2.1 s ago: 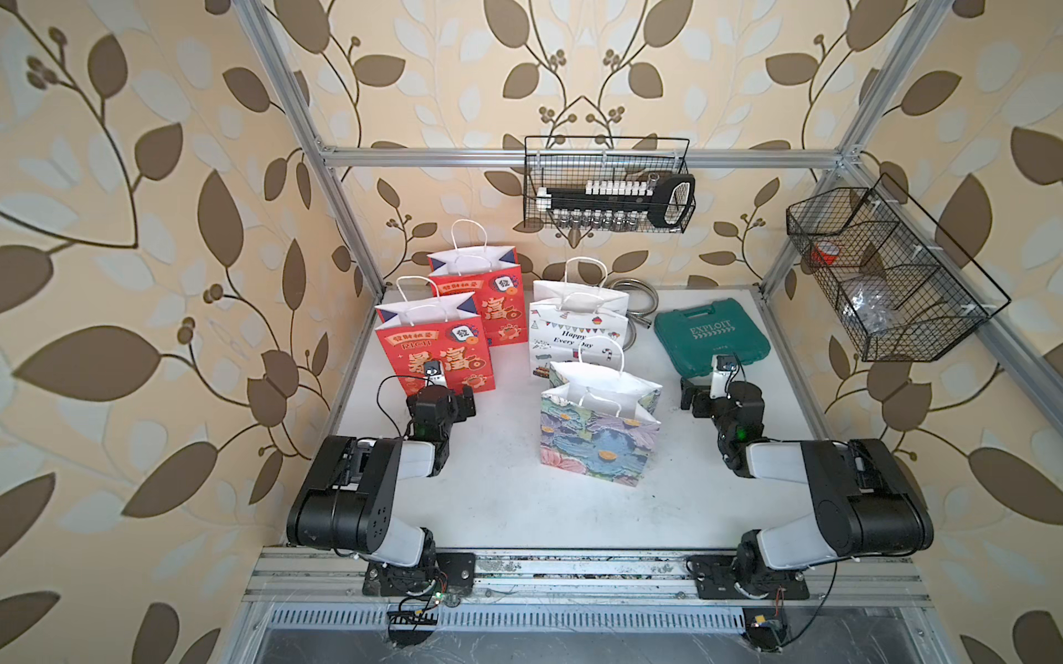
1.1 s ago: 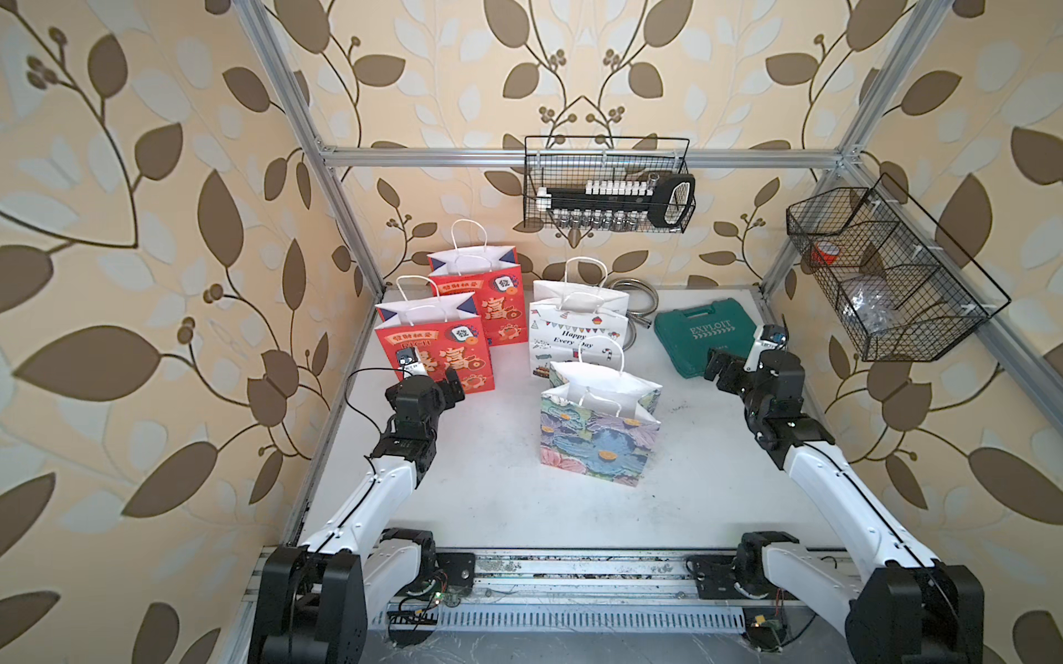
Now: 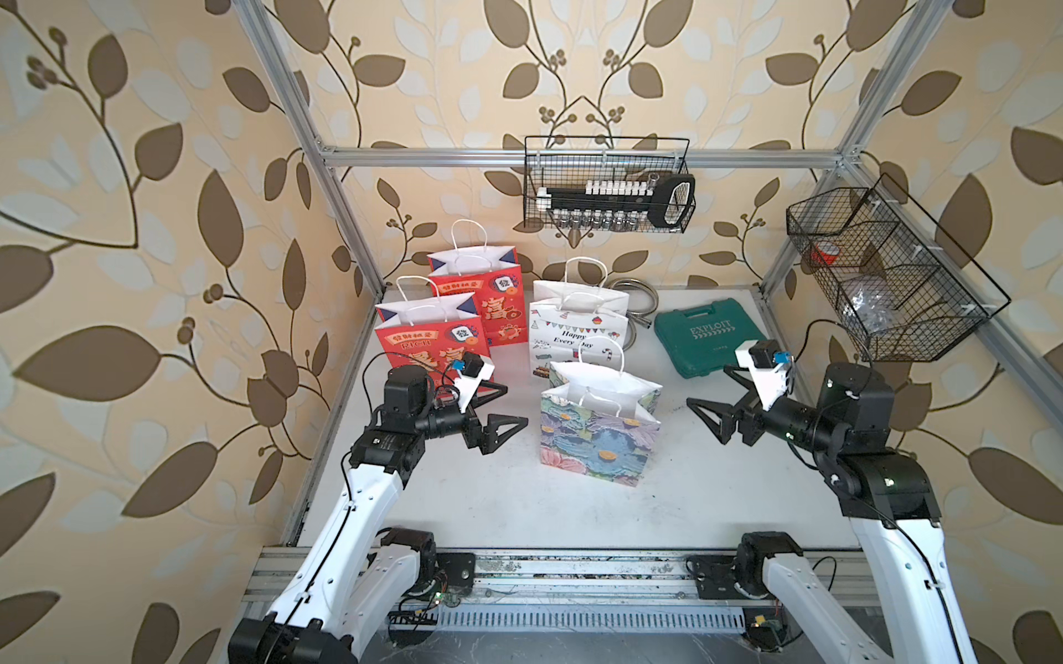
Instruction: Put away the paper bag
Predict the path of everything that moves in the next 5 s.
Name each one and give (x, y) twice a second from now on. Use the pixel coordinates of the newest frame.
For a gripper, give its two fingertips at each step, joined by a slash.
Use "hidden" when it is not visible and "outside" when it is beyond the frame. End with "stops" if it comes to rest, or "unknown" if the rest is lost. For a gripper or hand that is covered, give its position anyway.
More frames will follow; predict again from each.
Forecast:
robot's left gripper: (508, 391)/(526, 421) (543, 394)/(555, 424) (553, 390)/(559, 406) (548, 405)/(551, 414) (547, 408)/(548, 413) (547, 408)/(549, 413) (545, 400)/(550, 414) (519, 377)/(544, 415) (492, 358)/(529, 376) (499, 362)/(533, 389) (533, 369)/(553, 409)
robot's right gripper: (690, 399)/(724, 369) (674, 450)/(689, 411) (637, 444)/(642, 416) (617, 427)/(621, 407) (643, 417)/(662, 374) (622, 424)/(624, 381) (614, 416)/(614, 404) (617, 410)/(617, 408) (635, 393)/(635, 391) (639, 396)/(640, 395) (634, 413)/(634, 411)

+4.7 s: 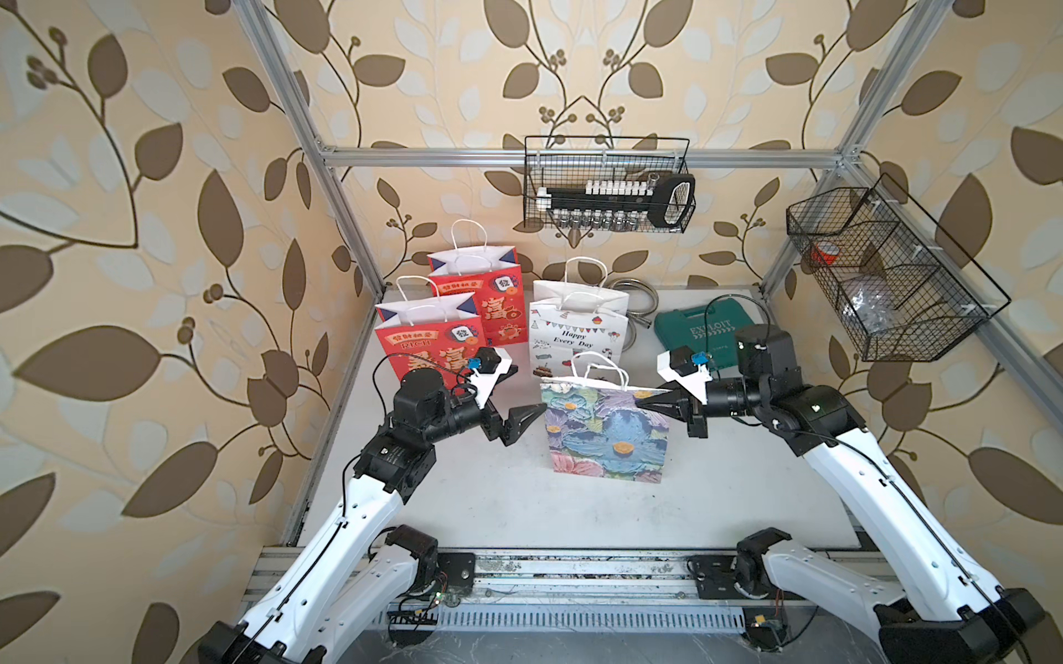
pastel floral paper bag: (606, 428) (605, 450) (603, 443) (601, 435) (600, 428) (601, 426) (602, 424) (604, 419) (604, 408) (604, 399) (602, 395)
robot's left gripper: (517, 369)/(544, 405) (542, 370)/(557, 410) (555, 392)/(556, 398) (548, 380)/(556, 413) (552, 403)/(552, 405) (552, 403)/(552, 404) (549, 388)/(553, 407) stops
robot's right gripper: (637, 402)/(638, 400) (632, 415)/(632, 413) (630, 401)/(630, 398) (628, 398)/(628, 396) (630, 390)/(630, 388) (634, 408)/(633, 375) (636, 400)/(636, 398) (641, 386)/(641, 384) (642, 372)/(641, 370) (641, 361)/(640, 359) (640, 354)/(639, 352)

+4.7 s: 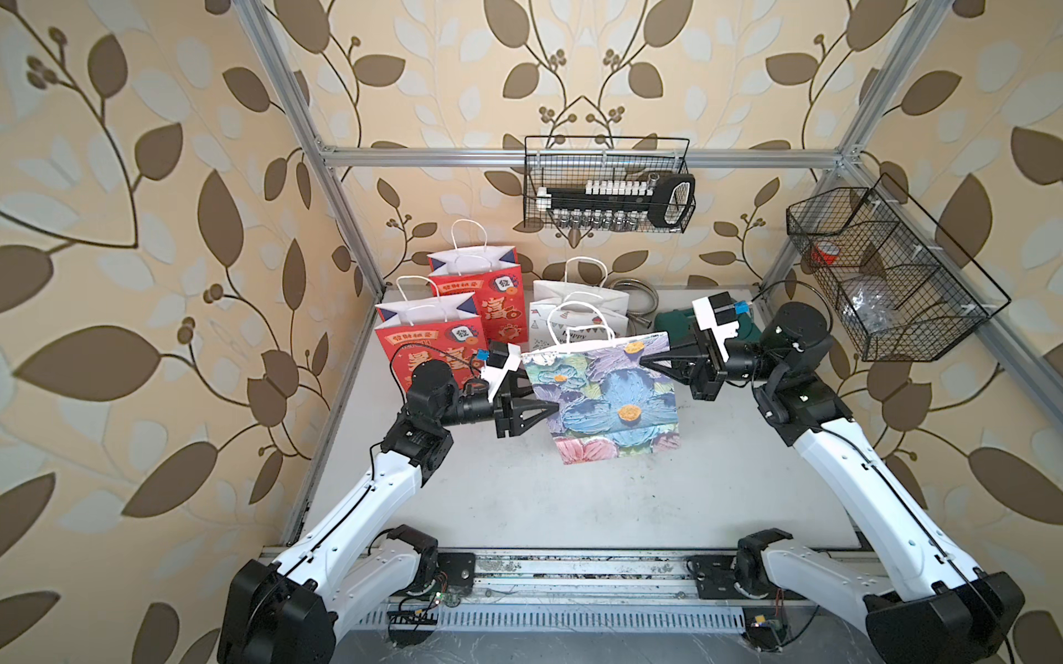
pastel floral paper bag: (605, 397) (601, 394) (600, 395) (601, 396) (618, 410) (605, 402) (591, 413) (588, 428) stops
robot's left gripper: (551, 382)/(557, 405) (556, 389)/(559, 402) (557, 395)/(557, 395) (558, 391)/(558, 392) (552, 377)/(557, 402) (553, 390)/(554, 390) (551, 403)/(551, 404) (550, 414)/(550, 415) stops
robot's right gripper: (641, 358)/(641, 356) (636, 356)/(636, 354) (639, 393)/(636, 363) (637, 392)/(637, 390) (641, 383)/(641, 381) (639, 403)/(638, 370) (632, 423)/(633, 382) (622, 407)/(622, 405) (621, 413)/(620, 411) (622, 415)/(622, 413) (621, 436)/(617, 410)

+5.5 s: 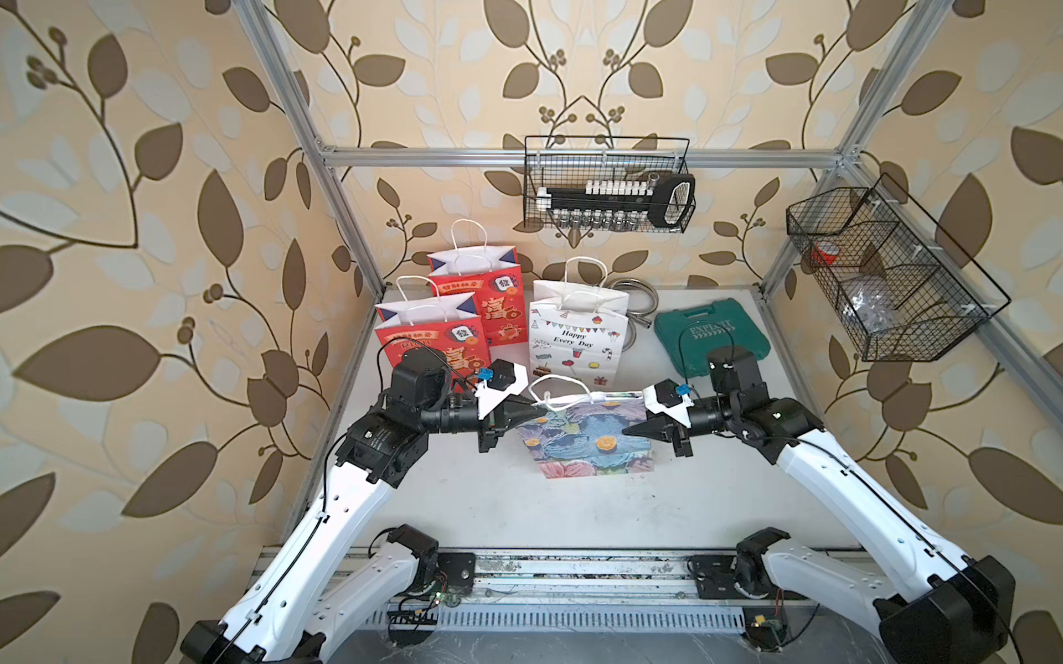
pastel floral paper bag: (586, 432) (591, 430) (591, 425) (591, 421) (590, 418) (593, 418) (599, 409) (604, 402) (612, 382) (613, 365) (606, 364)
robot's left gripper: (545, 408)/(545, 409) (546, 399)/(546, 400) (547, 399)/(547, 400) (545, 398)/(545, 399) (546, 396)/(546, 397) (547, 396)/(547, 397) (552, 393)/(552, 394) (553, 390)/(553, 391) (528, 338)/(549, 390) (534, 373)/(556, 410) (572, 392)/(577, 416)
robot's right gripper: (624, 430)/(624, 428) (635, 442)/(633, 423) (640, 445)/(637, 410) (666, 453)/(680, 403) (664, 453)/(674, 402) (674, 458)/(685, 408) (654, 438)/(654, 403) (644, 426)/(643, 423) (655, 413)/(655, 411) (654, 402)/(654, 400) (639, 401)/(639, 399)

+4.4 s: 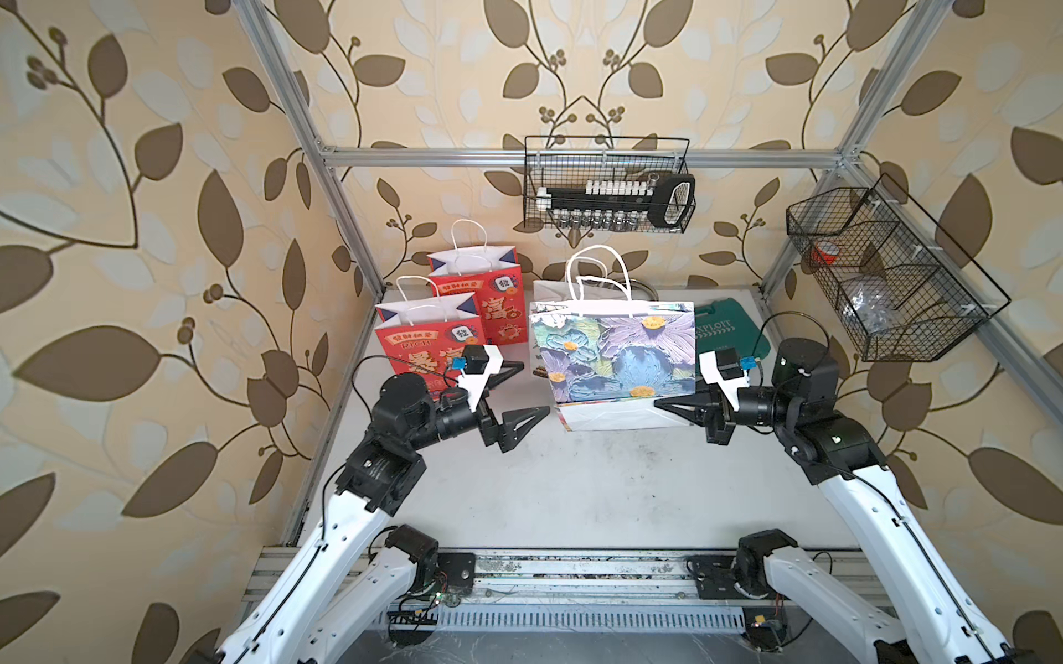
pastel floral paper bag: (615, 365) (607, 364) (601, 364) (602, 367) (606, 374) (609, 379) (611, 378) (613, 375) (614, 372) (613, 379) (614, 392)
robot's left gripper: (525, 366)/(548, 407) (571, 391)/(578, 421) (573, 394)/(575, 405) (572, 387)/(573, 391) (566, 365)/(567, 366) (561, 351)/(562, 352) (555, 354)/(568, 396) (576, 402)/(576, 403) (576, 406)/(576, 407) (574, 412)/(574, 413) (572, 420)/(573, 421)
robot's right gripper: (655, 401)/(655, 399) (639, 402)/(639, 400) (638, 399)/(638, 397) (639, 399)/(639, 397) (642, 401)/(642, 399) (644, 406)/(644, 404) (648, 407)/(648, 405) (649, 403)/(649, 401) (650, 392)/(650, 390) (651, 384)/(651, 382) (653, 380)/(653, 372)

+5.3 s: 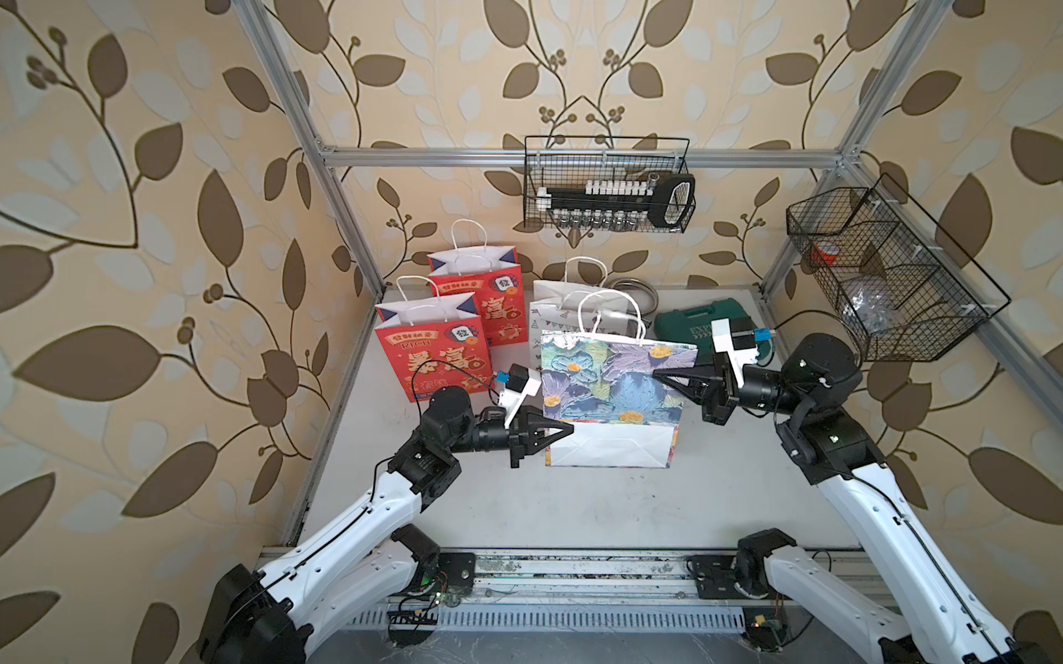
pastel floral paper bag: (615, 400) (615, 404) (614, 404) (632, 421) (662, 438) (654, 445) stops
robot's left gripper: (572, 426)/(572, 427) (571, 432)/(571, 433) (567, 426)/(568, 427) (608, 451)/(609, 451) (642, 455)/(643, 455) (614, 459)/(641, 455) (554, 454)/(593, 445) (490, 398)/(533, 390) (493, 379)/(534, 376) (496, 373)/(537, 369) (478, 369)/(521, 371)
robot's right gripper: (655, 371)/(655, 368) (658, 364)/(658, 361) (668, 389)/(694, 348) (677, 390)/(713, 367) (690, 396)/(728, 374) (682, 392)/(718, 374) (673, 391)/(708, 375) (640, 380)/(668, 361) (615, 341)/(632, 321) (609, 326)/(609, 325) (605, 335)/(606, 333)

